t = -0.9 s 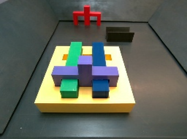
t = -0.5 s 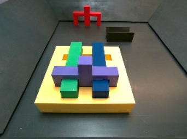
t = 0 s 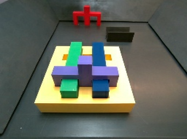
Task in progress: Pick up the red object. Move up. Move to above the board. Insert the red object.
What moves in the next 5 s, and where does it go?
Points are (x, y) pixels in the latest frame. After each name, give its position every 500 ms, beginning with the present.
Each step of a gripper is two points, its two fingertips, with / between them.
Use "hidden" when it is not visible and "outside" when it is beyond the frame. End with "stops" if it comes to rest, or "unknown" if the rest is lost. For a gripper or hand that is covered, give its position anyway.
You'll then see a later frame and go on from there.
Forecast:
red three-pronged block: (87, 15) (87, 15) (87, 15) (87, 15) (87, 15) (84, 15) (85, 15) (85, 14) (84, 9) hidden hidden
robot gripper: outside outside outside (77, 11)/(93, 12) (77, 11)/(93, 12) (81, 11)/(88, 11) (81, 11)/(88, 12) (81, 10)/(88, 10) (80, 5)/(88, 5) outside outside

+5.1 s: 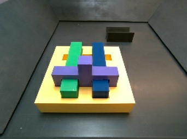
red three-pronged block: hidden hidden hidden (108, 1) (87, 8) (88, 19) (89, 31) (88, 33) (88, 35) (87, 42) (87, 45)
robot gripper: outside outside outside outside outside outside (82, 26)/(97, 26) (81, 28)/(95, 28) (81, 30)/(95, 30) (81, 37)/(95, 38) (81, 41)/(95, 41)

